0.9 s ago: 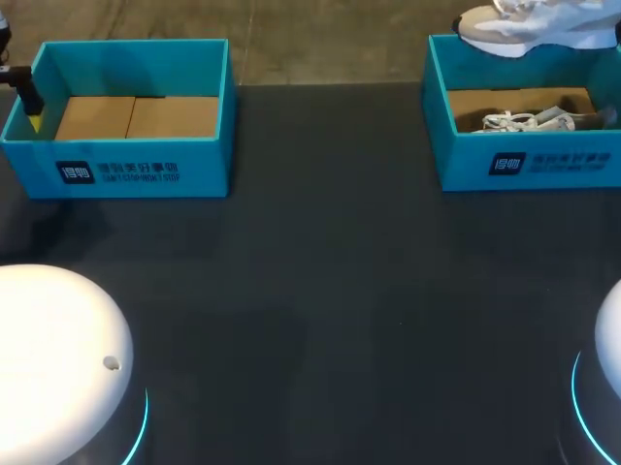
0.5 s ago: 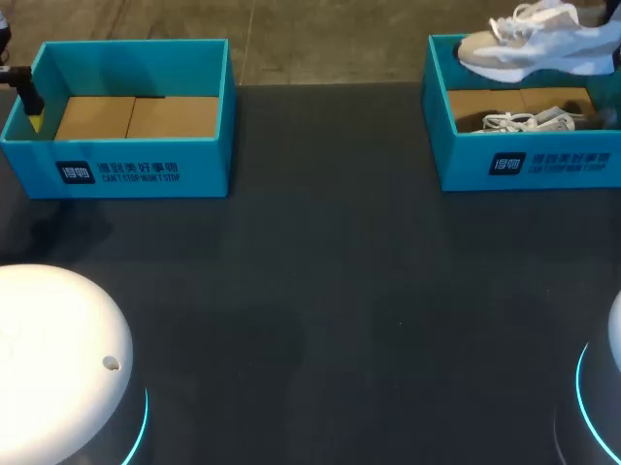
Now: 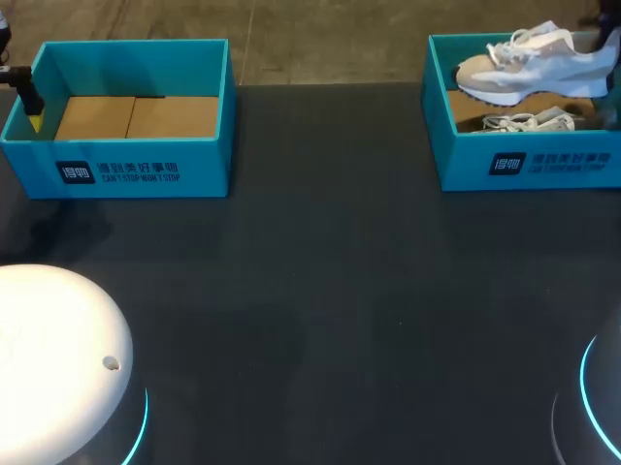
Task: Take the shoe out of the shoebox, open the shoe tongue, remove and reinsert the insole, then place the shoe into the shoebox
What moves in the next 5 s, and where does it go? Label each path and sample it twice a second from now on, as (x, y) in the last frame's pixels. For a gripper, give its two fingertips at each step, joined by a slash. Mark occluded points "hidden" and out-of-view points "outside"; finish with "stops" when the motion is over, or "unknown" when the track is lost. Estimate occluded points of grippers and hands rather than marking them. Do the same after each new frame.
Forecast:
white and beige sneaker: (539, 68) (538, 72) (537, 69) (537, 64) (537, 66) (532, 74) (528, 82) (524, 90) (522, 92) stops
robot's right gripper: (610, 64)/(618, 63) (607, 68)/(615, 67) (606, 63)/(613, 61) (604, 59)/(612, 57) (601, 65)/(608, 63) (594, 75)/(601, 74) (589, 85)/(597, 85) (583, 98)/(590, 98) (581, 102)/(588, 102) (569, 99)/(595, 98) (562, 78)/(604, 75)

